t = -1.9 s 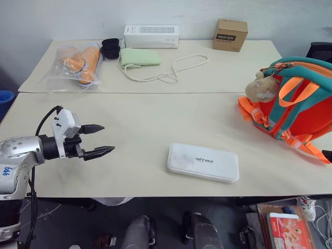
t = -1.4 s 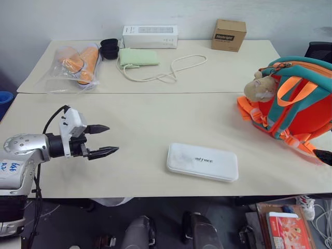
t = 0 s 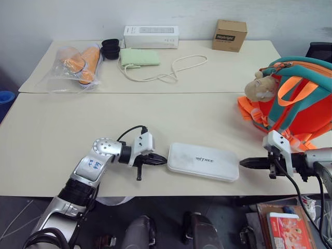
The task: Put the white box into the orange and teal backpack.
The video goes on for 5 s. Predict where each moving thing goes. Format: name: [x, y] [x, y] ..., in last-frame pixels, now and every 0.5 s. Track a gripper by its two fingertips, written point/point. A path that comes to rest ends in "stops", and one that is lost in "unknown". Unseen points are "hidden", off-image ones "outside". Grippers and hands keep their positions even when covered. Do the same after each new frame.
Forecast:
white flat case: [203, 162] [203, 162] [201, 161] [199, 160] [196, 156] [192, 149] [177, 125] [167, 103] [153, 86] [141, 66] [163, 72]
orange and teal backpack: [297, 100] [297, 100] [297, 100] [297, 100] [299, 102] [301, 103] [300, 102] [297, 99] [283, 98] [246, 111] [246, 114]
beige plush keychain: [260, 89] [262, 89] [262, 89] [263, 89] [265, 90] [267, 91] [266, 90] [263, 86] [249, 82] [201, 105] [205, 115]
left gripper: [168, 162]/[167, 160] [165, 159]/[165, 157] [164, 161]/[162, 158] [159, 156]/[153, 153] [174, 150]/[168, 150] [180, 142]/[175, 144] [161, 121]/[158, 125] [147, 100]/[144, 104] [136, 85]/[132, 90] [125, 68]/[122, 72] [145, 75]/[141, 73]
right gripper: [239, 163]/[240, 162] [237, 160]/[237, 159] [234, 159]/[234, 157] [234, 160]/[234, 158] [230, 162]/[230, 160] [236, 162]/[238, 159] [266, 149]/[277, 142] [275, 113]/[294, 109] [253, 107]/[268, 103] [225, 133]/[230, 128] [237, 142]/[242, 137]

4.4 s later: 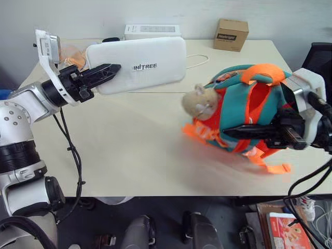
white flat case: [137, 65] [158, 71] [173, 90] [182, 95] [195, 87] [226, 109] hidden hidden hidden hidden hidden
orange and teal backpack: [246, 110] [246, 113] [249, 114] [254, 117] [257, 121] [254, 127] [234, 127] [215, 120] [210, 111] [212, 108] [211, 105]
beige plush keychain: [200, 103] [204, 113] [213, 121] [216, 121] [211, 119] [205, 130] [183, 136] [169, 131] [167, 124] [172, 123] [176, 117]
left gripper: [121, 66]/[118, 72] [141, 73]/[137, 73] [156, 93]/[153, 85] [168, 97]/[165, 86] [183, 88]/[179, 77] [215, 114]/[214, 103] [204, 121]/[205, 109] [188, 114]/[188, 101] [187, 112]/[186, 97] [184, 117]/[180, 100] [172, 117]/[167, 95]
right gripper: [223, 131]/[228, 126] [235, 140]/[239, 135] [239, 138]/[244, 133] [236, 141]/[240, 136] [232, 151]/[236, 146] [230, 159]/[234, 153] [226, 159]/[230, 154] [221, 150]/[225, 146] [212, 135]/[215, 132] [206, 129]/[209, 126] [205, 128]/[208, 125]

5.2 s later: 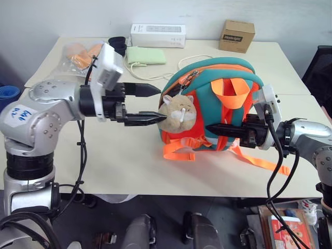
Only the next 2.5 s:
beige plush keychain: [177, 114] [182, 118] [179, 114] [158, 113] [148, 129] [156, 142]
left gripper: [167, 117]/[161, 92] [172, 126]/[166, 98] [174, 124]/[170, 106] [151, 116]/[148, 107] [142, 132]/[138, 122] [150, 145]/[146, 135]
right gripper: [205, 127]/[208, 124] [205, 127]/[208, 124] [205, 127]/[208, 123] [207, 128]/[210, 125] [211, 128]/[214, 125] [213, 128]/[216, 125]

